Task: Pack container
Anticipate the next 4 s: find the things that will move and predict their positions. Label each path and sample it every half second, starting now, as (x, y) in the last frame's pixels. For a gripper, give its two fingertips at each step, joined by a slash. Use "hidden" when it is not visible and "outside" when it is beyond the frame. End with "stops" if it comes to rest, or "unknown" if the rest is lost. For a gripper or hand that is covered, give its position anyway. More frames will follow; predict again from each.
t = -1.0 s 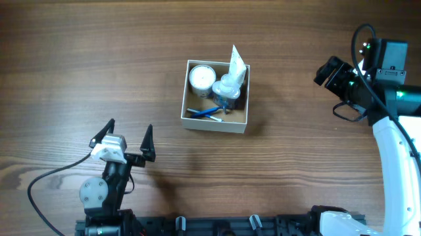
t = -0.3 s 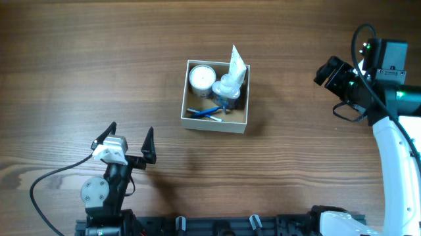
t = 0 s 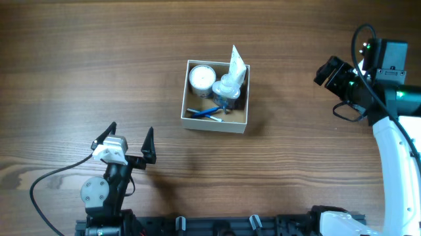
robot's right gripper: (319, 74)/(349, 95) (338, 96)/(371, 113) (305, 122)/(339, 125) stops

